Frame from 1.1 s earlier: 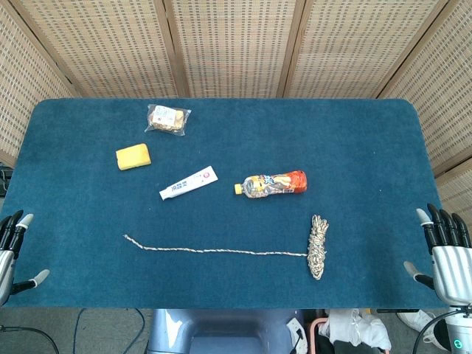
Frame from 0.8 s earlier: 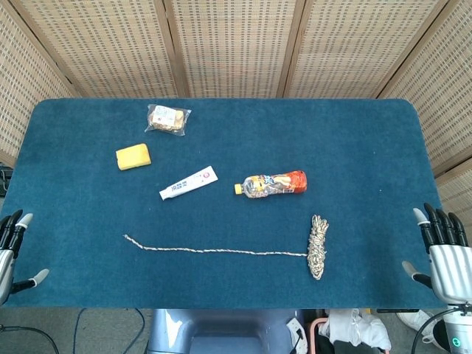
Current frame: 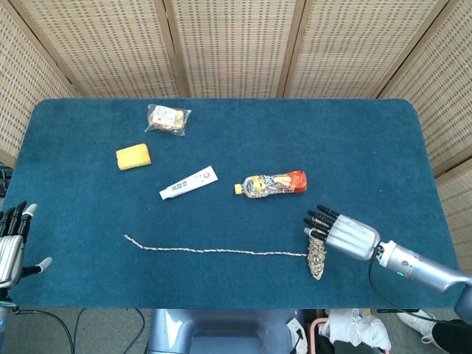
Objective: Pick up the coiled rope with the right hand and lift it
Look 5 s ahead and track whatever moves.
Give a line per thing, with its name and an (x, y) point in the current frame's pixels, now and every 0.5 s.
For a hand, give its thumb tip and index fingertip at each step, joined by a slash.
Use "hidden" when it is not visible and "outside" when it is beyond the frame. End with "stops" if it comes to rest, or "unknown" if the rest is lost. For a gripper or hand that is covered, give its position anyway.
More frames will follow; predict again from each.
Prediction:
coiled beige rope: (311, 249) (311, 249) (310, 251) (308, 256) (292, 243) (288, 244) (288, 244) (288, 244) (287, 244) (263, 223) (242, 196)
left robot hand: (50, 260)/(35, 205) (53, 259)/(39, 205) (55, 259)/(42, 205) (57, 260)/(45, 206) (100, 251)/(108, 207) (130, 249)/(139, 227) (135, 246)/(139, 235) (138, 248)/(140, 241) (136, 247)/(137, 243) (114, 235)/(114, 232) (105, 233)/(103, 230)
right robot hand: (316, 242)/(305, 230) (314, 249)/(302, 241) (313, 249)/(301, 243) (310, 249)/(301, 246) (303, 237)/(291, 226) (299, 239)/(285, 228) (298, 239)/(284, 228) (299, 239)/(285, 228) (298, 238)/(285, 227) (279, 219)/(268, 204) (262, 196)/(251, 176)

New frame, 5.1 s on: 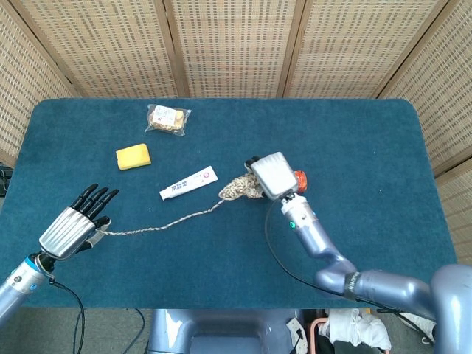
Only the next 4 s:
coiled beige rope: (237, 190) (211, 192) (201, 198) (201, 197) (201, 196) (219, 170) (240, 139) (241, 142) (236, 150)
left robot hand: (103, 233)/(102, 230) (130, 227)/(130, 223) (178, 208)/(177, 203) (179, 166)/(177, 161) (170, 111)/(167, 106) (151, 144)/(150, 140) (138, 187)/(137, 184) (125, 201)/(124, 197) (105, 213)/(104, 169)
right robot hand: (258, 192)/(247, 170) (231, 191)/(221, 171) (219, 200)/(208, 179) (217, 200)/(208, 181) (215, 202)/(209, 184) (234, 178)/(231, 158) (256, 150)/(257, 129) (257, 151)/(259, 131) (252, 157)/(252, 137)

